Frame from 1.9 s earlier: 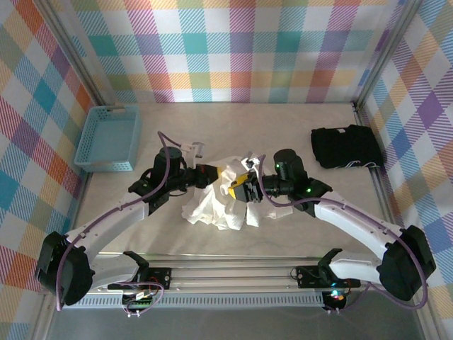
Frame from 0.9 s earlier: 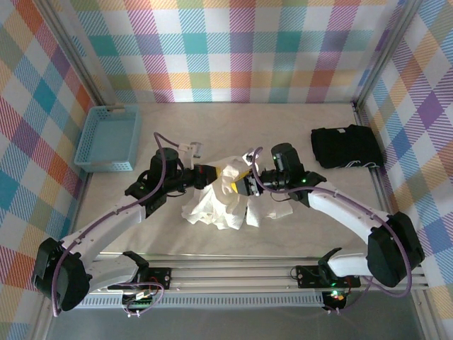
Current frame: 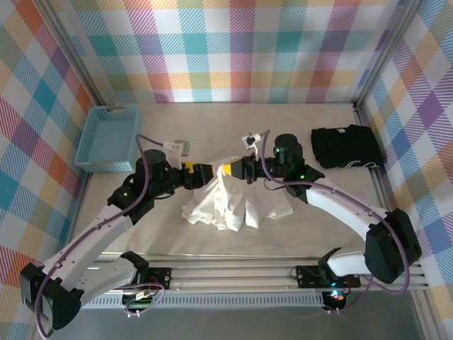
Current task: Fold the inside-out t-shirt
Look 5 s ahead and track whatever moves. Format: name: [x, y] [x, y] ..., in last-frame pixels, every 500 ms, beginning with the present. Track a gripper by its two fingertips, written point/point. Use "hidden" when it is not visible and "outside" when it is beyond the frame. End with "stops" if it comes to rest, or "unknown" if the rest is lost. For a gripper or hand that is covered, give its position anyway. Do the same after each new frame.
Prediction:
robot's left gripper: [198, 165]/[213, 167] [217, 174]/[225, 176] [224, 172]/[224, 172] [221, 171]/[221, 171] [221, 172]/[221, 172] [220, 172]/[221, 172] [216, 170]/[216, 170] [203, 172]/[208, 172] [197, 176]/[212, 180] [208, 173]/[224, 178] [208, 170]/[216, 173]
robot's right gripper: [225, 167]/[225, 167] [222, 162]/[222, 162] [230, 156]/[234, 156] [242, 151]/[248, 156] [245, 156]/[255, 164] [234, 168]/[247, 170] [244, 162]/[244, 162] [244, 161]/[244, 161] [238, 159]/[238, 159] stops

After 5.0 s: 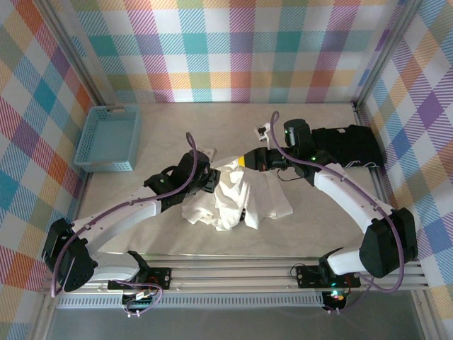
robot's left gripper: [208, 171]/[215, 173] [208, 172]/[208, 172] [211, 176]/[221, 179] [217, 170]/[223, 172] [217, 172]/[217, 172] [198, 190]/[199, 190] [199, 192]/[199, 192] [200, 192]/[200, 192] [200, 192]/[200, 192] [208, 187]/[208, 188] [201, 188]/[210, 193]
robot's right gripper: [239, 162]/[239, 162] [243, 162]/[243, 162] [244, 164]/[244, 164] [243, 164]/[243, 164] [247, 163]/[247, 163] [235, 175]/[237, 175] [231, 184]/[239, 178] [224, 181]/[233, 173] [232, 173]/[232, 173] [245, 157]/[245, 157] [244, 159]/[244, 159]

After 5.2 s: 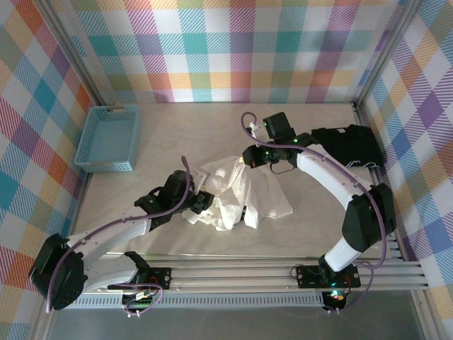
robot's left gripper: [201, 189]/[211, 195] [204, 191]/[215, 204] [210, 188]/[215, 199] [213, 184]/[216, 189] [213, 185]/[216, 189] [216, 185]/[219, 190] [217, 182]/[221, 187] [217, 184]/[217, 184] [215, 185]/[217, 188] [215, 187]/[215, 187] [201, 163]/[201, 163]

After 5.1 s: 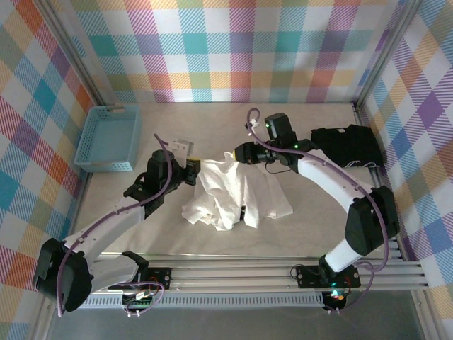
white t-shirt: [235, 193] [226, 188] [212, 178] [201, 170] [202, 175] [202, 181] [198, 178] stops
robot's left gripper: [198, 160]/[198, 160] [170, 145]/[170, 145] [158, 123]/[159, 123] [141, 110]/[141, 110] [149, 125]/[149, 125] [144, 128]/[144, 128] [107, 121]/[107, 121] [126, 130]/[126, 130] [135, 136]/[135, 136] [135, 137]/[135, 137] [108, 123]/[108, 123]
robot's right gripper: [233, 155]/[236, 155] [244, 188]/[255, 185] [235, 189]/[235, 189] [228, 167]/[232, 165] [240, 205]/[257, 199] [257, 206]/[260, 205] [267, 172]/[271, 171] [270, 177]/[282, 175] [250, 183]/[261, 181] [261, 176]/[262, 176] [284, 136]/[284, 136]

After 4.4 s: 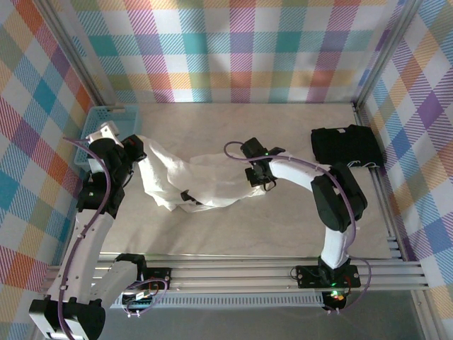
white t-shirt: [197, 178] [195, 179] [194, 180] [194, 180] [198, 182] [201, 183] [206, 182] [208, 175] [202, 167] [201, 172] [201, 185]
robot's left gripper: [135, 137]/[135, 137] [120, 129]/[121, 129] [86, 117]/[86, 117] [124, 152]/[124, 152] [134, 163]/[134, 163] [135, 163]/[135, 163] [136, 163]/[136, 163] [128, 146]/[128, 146] [92, 110]/[92, 110] [105, 134]/[105, 133] [119, 153]/[119, 153]
robot's right gripper: [258, 179]/[260, 178] [280, 145]/[280, 145] [286, 132]/[286, 132] [271, 197]/[277, 199] [255, 174]/[265, 177] [254, 171]/[261, 172] [260, 172]/[260, 172] [278, 130]/[278, 130] [311, 104]/[311, 104] [292, 151]/[292, 151] [273, 198]/[273, 198]

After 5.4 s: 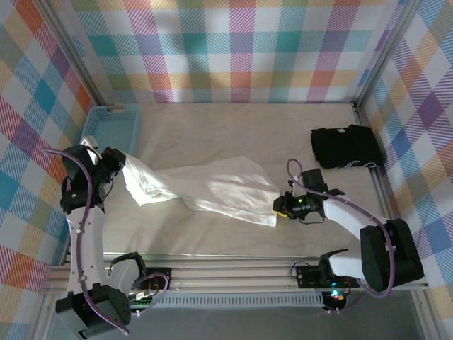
white t-shirt: [205, 188] [205, 188] [205, 188] [202, 186] [193, 155] [202, 138] [211, 132] [181, 176] [206, 172] [219, 174] [215, 181]
robot's left gripper: [120, 154]/[120, 153] [121, 153]/[121, 153] [121, 153]/[121, 153] [123, 153]/[123, 153] [85, 100]/[85, 100] [72, 75]/[73, 75] [83, 88]/[83, 88] outside [104, 38]/[104, 38] [150, 91]/[165, 87] [191, 123]/[209, 127]
robot's right gripper: [272, 209]/[275, 211] [271, 212]/[277, 215] [271, 214]/[275, 217] [272, 199]/[272, 199] [316, 95]/[316, 95] [341, 71]/[341, 71] [338, 85]/[338, 85] [399, 98]/[399, 98] [348, 50]/[348, 50] [296, 89]/[304, 91] [279, 158]/[290, 158]

